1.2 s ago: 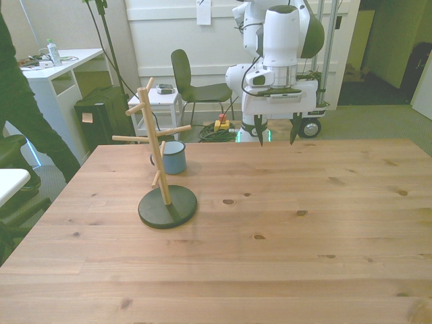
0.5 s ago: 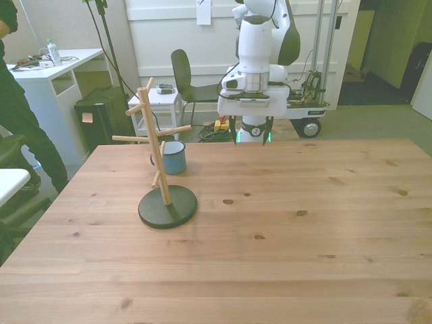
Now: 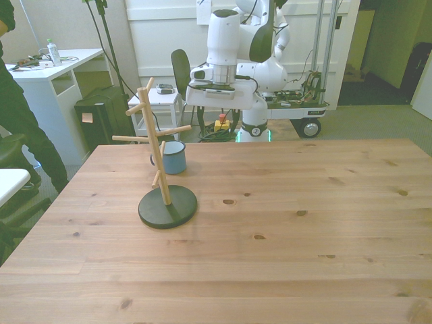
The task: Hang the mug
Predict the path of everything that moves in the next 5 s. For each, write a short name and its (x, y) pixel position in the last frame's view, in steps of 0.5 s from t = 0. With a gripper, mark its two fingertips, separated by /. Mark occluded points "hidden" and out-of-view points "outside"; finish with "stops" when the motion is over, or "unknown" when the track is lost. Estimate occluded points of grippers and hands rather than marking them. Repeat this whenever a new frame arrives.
blue enamel mug: (171, 158) (171, 158) (171, 158) (171, 158) (172, 158) (177, 158) (180, 155) (176, 143) (172, 130) (168, 122) (167, 122)
robot gripper: (203, 137)/(231, 138) (181, 134)/(209, 135) (176, 143)/(204, 144) (177, 151)/(205, 152) (182, 157)/(207, 159) (187, 159)/(203, 161) (191, 157)/(198, 158) (189, 145)/(194, 146) (186, 133)/(189, 134) (182, 126)/(185, 126) (182, 126)/(184, 127)

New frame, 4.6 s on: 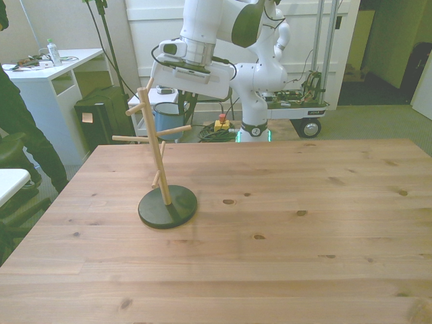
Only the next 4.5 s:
blue enamel mug: (167, 122) (167, 122) (174, 126) (176, 131) (176, 134) (174, 136) (170, 146) (165, 157) (163, 165) (169, 168)
robot gripper: (182, 126)/(184, 126) (182, 126)/(184, 127) (190, 132)/(193, 133) (191, 137)/(194, 137) (192, 140)/(195, 141) (190, 140)/(193, 141) (188, 144)/(193, 145) (187, 148)/(194, 149) (184, 151)/(195, 152) (179, 151)/(200, 155)

